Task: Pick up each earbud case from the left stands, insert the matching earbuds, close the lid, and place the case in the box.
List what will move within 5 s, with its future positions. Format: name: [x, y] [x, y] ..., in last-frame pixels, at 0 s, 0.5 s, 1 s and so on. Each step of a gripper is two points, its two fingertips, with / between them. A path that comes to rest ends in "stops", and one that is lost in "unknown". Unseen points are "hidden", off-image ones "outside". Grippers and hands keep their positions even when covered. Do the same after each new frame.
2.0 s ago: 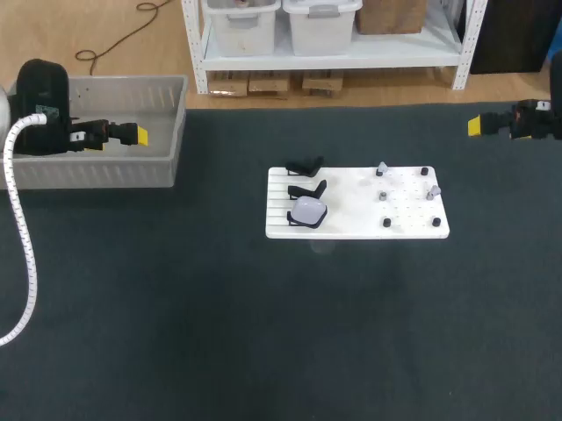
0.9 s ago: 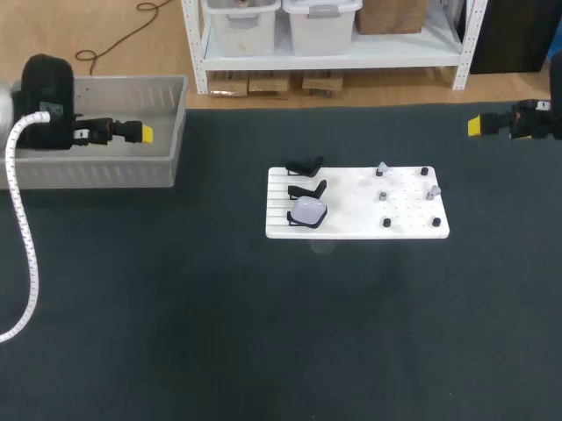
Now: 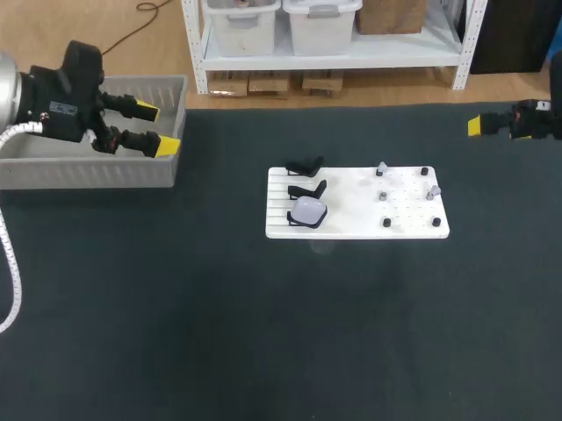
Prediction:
robot's left gripper: [157, 116]/[175, 145] [193, 135]/[192, 175] [231, 153]/[221, 194] [262, 185]/[252, 223] [285, 195]/[277, 232] [291, 193]/[285, 226] [298, 195]/[294, 224] [304, 198]/[300, 226] [305, 200]/[302, 224] [307, 205]/[305, 222] [308, 210]/[307, 220]

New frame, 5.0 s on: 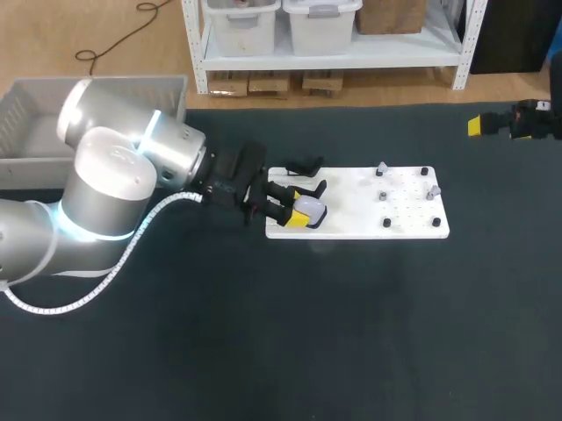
lavender earbud case: [308, 210] [303, 187] [287, 158] [286, 161] [291, 165] [294, 167] stops
robot's left gripper: [308, 210]/[307, 220] [304, 189]/[303, 199] [292, 158]/[290, 169] [289, 160]/[289, 171] [296, 163]/[295, 174] [299, 165]/[298, 176] stops
robot's right gripper: [471, 131]/[511, 134] [471, 131]/[511, 134] [471, 131]/[511, 134] [471, 131]/[511, 134] [465, 130]/[504, 130] [422, 153]/[461, 143] [393, 170]/[433, 157] [361, 181]/[403, 167] [327, 181]/[372, 168] [304, 177]/[349, 164] [303, 174]/[347, 162]

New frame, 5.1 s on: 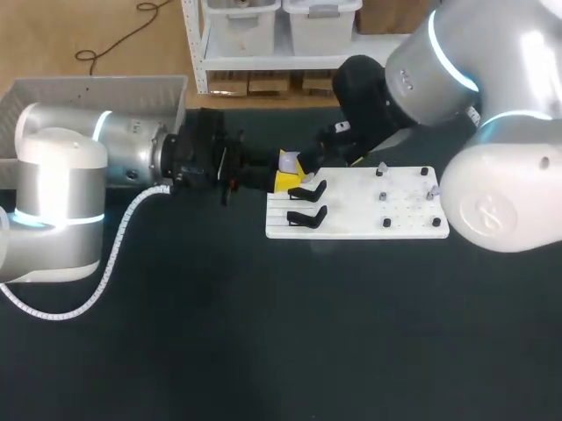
robot's right gripper: [303, 174]/[347, 161] [308, 147]/[352, 136] [374, 147]/[422, 125] [418, 189]/[467, 162] [425, 191]/[463, 169] [436, 196]/[458, 180] [436, 198]/[453, 184] [433, 198]/[448, 185] [434, 196]/[444, 188] [435, 196]/[441, 191] [436, 190]/[442, 185]

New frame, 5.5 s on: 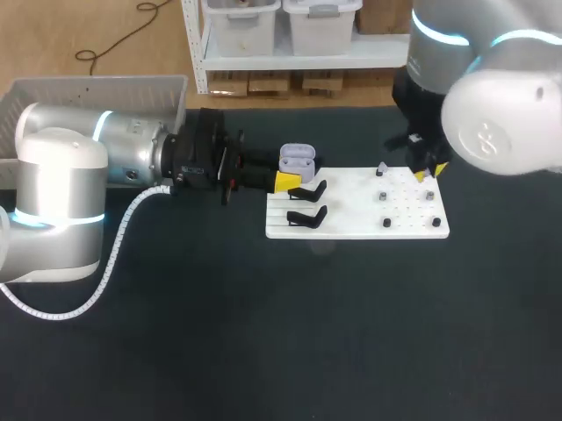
lavender earbud: [427, 174] [400, 168] [386, 163] [372, 159] [350, 153] [340, 150] [318, 151] [302, 162] [301, 163] [302, 165] [303, 167]
robot's right gripper: [421, 178]/[431, 174] [394, 173]/[405, 172] [382, 169]/[394, 168] [364, 158]/[376, 159] [342, 155]/[353, 157] [338, 153]/[350, 155] [314, 153]/[324, 156] [301, 164]/[311, 167] [300, 164]/[310, 167] [303, 166]/[313, 169] [302, 167]/[312, 171]

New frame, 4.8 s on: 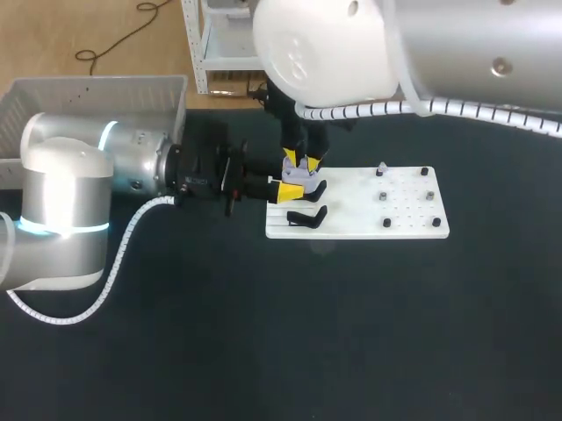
robot's right gripper: [302, 166]/[312, 170] [302, 170]/[312, 174] [297, 169]/[311, 175] [290, 133]/[343, 158] [352, 125]/[413, 139] [383, 142]/[438, 152] [384, 156]/[423, 162] [375, 167]/[402, 171] [375, 166]/[394, 169] [378, 168]/[395, 170] [377, 172]/[393, 174]

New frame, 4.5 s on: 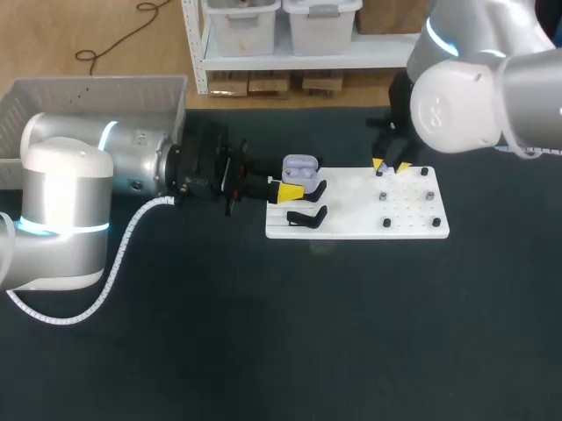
lavender earbud: [382, 168] [382, 168] [383, 168] [383, 168] [383, 164] [385, 151] [381, 135] [365, 133] [339, 140] [313, 153] [299, 164]
robot's right gripper: [378, 168]/[395, 170] [377, 172]/[393, 174] [379, 172]/[390, 173] [381, 172]/[389, 174] [382, 170]/[390, 171] [379, 153]/[387, 153] [372, 133]/[380, 132] [365, 133]/[373, 132] [348, 140]/[356, 137] [318, 155]/[326, 151] [299, 162]/[307, 158]

